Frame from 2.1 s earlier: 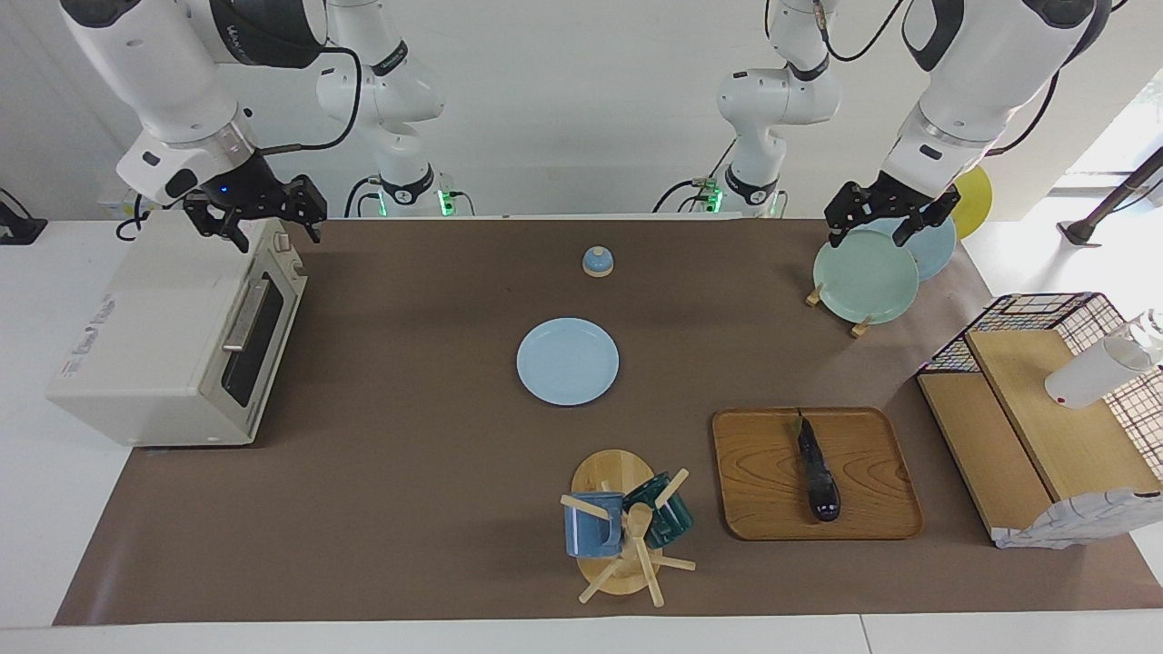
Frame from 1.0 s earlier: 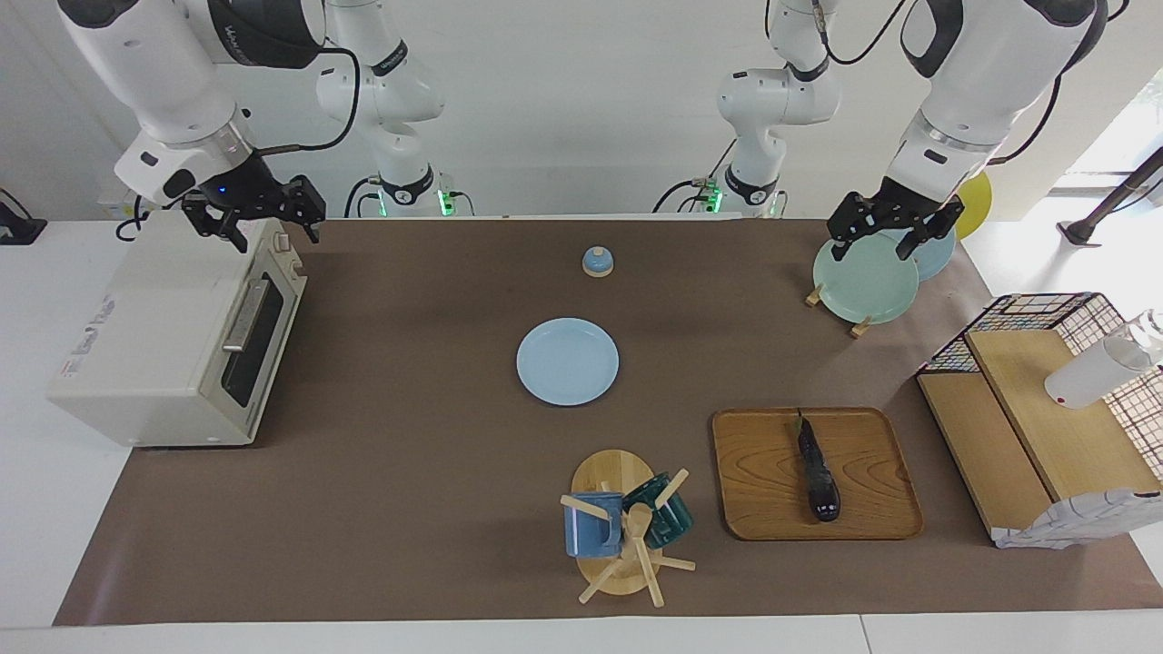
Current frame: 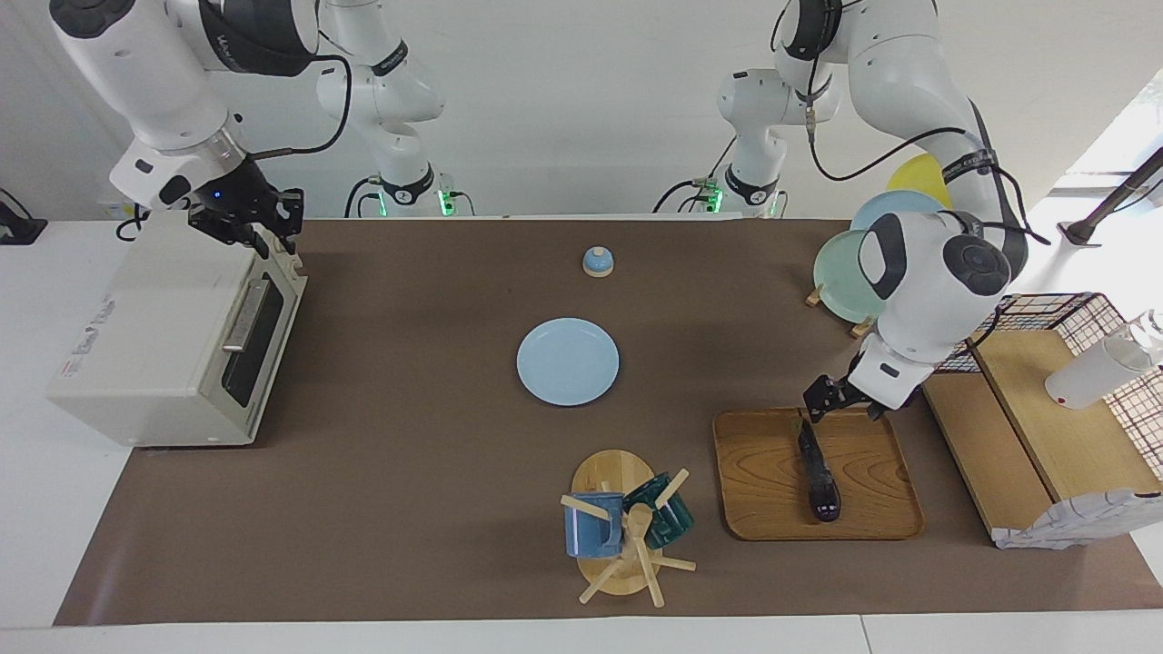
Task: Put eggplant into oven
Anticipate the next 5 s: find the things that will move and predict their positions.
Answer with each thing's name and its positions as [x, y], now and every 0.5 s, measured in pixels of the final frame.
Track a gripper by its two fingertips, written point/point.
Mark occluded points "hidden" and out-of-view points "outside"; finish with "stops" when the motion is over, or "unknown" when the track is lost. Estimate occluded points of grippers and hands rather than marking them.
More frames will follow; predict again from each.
dark purple eggplant: [818, 472] [818, 472] [818, 472] [813, 462] [784, 393] [652, 341] [582, 337] [569, 346] stops
oven door with glass window: [262, 336] [262, 336] [262, 336] [262, 336] [262, 336] [268, 340] [293, 353] [314, 365] stops
robot's left gripper: [819, 421]/[873, 417] [797, 465]/[849, 463] [791, 468]/[833, 467] [806, 462]/[825, 463] [772, 376]/[791, 375] [636, 333]/[654, 333] [566, 334]/[583, 334] [554, 345]/[570, 345] [549, 346]/[583, 346] [601, 346]/[650, 343] [715, 343]/[768, 337]
robot's right gripper: [264, 255]/[289, 251] [241, 270]/[242, 270] [254, 302]/[254, 302] [249, 305]/[250, 305] [252, 308]/[253, 308] [279, 315]/[280, 315] [345, 359]/[345, 359] [367, 387]/[368, 387] [378, 391]/[378, 390] [390, 372]/[414, 369] [507, 344]/[559, 336]

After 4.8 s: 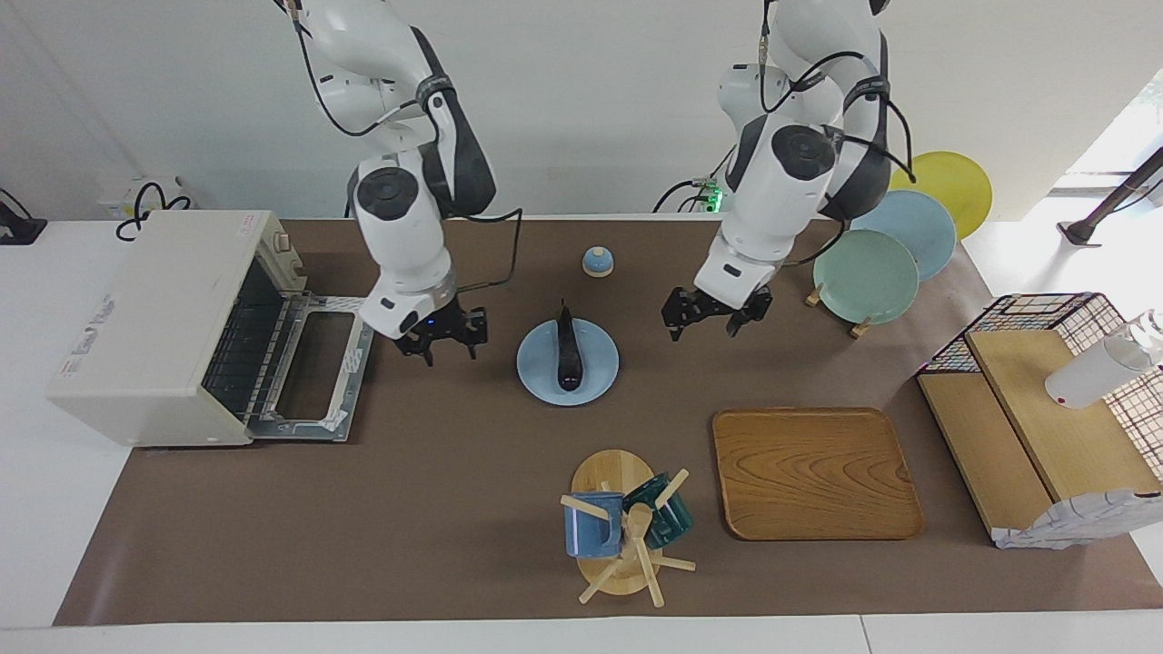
dark purple eggplant: [567, 354] [567, 354] [567, 354] [561, 354] [515, 350] [383, 309] [309, 323] [261, 342] [238, 354] stops
light blue plate: [567, 360] [567, 360] [567, 360] [563, 359] [527, 350] [384, 309] [320, 317] [274, 333] [255, 344] stops
robot's left gripper: [675, 340]/[727, 335] [766, 335]/[821, 331] [819, 291]/[877, 290] [819, 279]/[877, 279] [820, 250]/[878, 249] [823, 256]/[882, 255] [823, 253]/[882, 252] [830, 247]/[891, 246] stops
robot's right gripper: [432, 363]/[470, 357] [588, 347]/[637, 341] [607, 370]/[635, 366] [611, 368]/[625, 366] [582, 344]/[583, 344] [443, 308]/[445, 308] [372, 314]/[373, 314] [326, 324]/[328, 324] [307, 332]/[309, 332] stops

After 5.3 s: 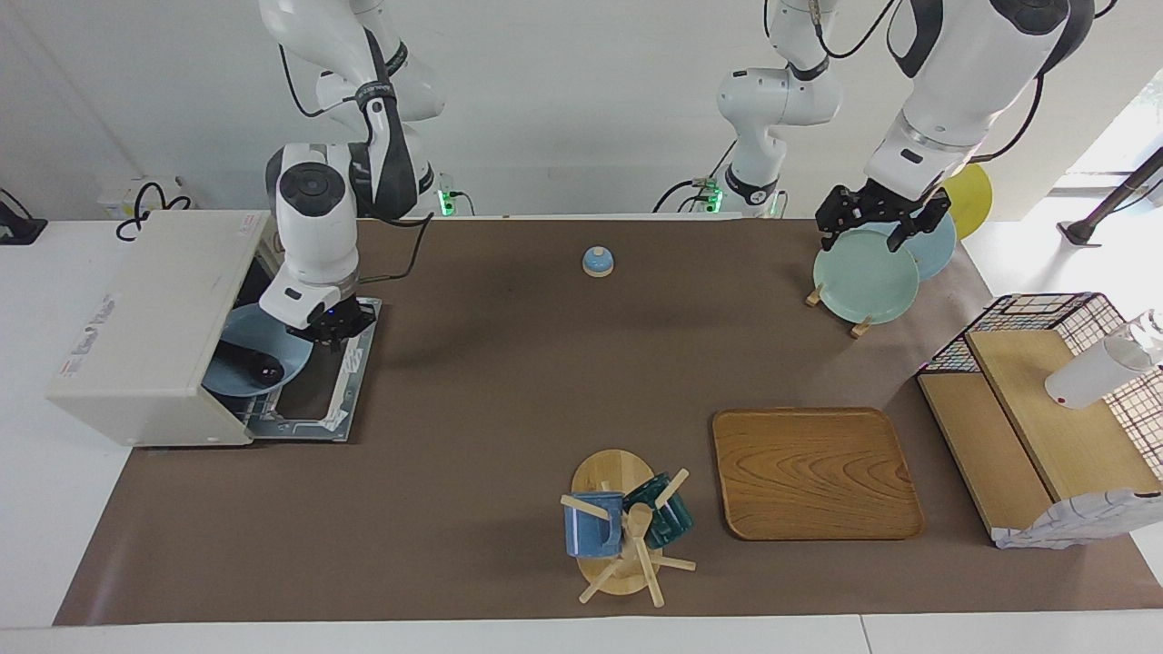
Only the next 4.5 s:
dark purple eggplant: [244, 360] [244, 360] [244, 360] [232, 360] [221, 360] [214, 360] hidden hidden hidden hidden
light blue plate: [256, 349] [256, 349] [256, 349] [241, 348] [225, 347] [214, 347] stops
oven door with glass window: [316, 367] [316, 367] [316, 367] [298, 356] [280, 346] [266, 338] stops
robot's right gripper: [334, 349]/[334, 349] [373, 372]/[373, 371] [376, 372]/[376, 372] [368, 372]/[369, 372] [337, 346]/[337, 346] [255, 305]/[256, 305] [234, 238]/[275, 233] [221, 244]/[288, 236] [246, 241]/[314, 236] [245, 239]/[313, 235]

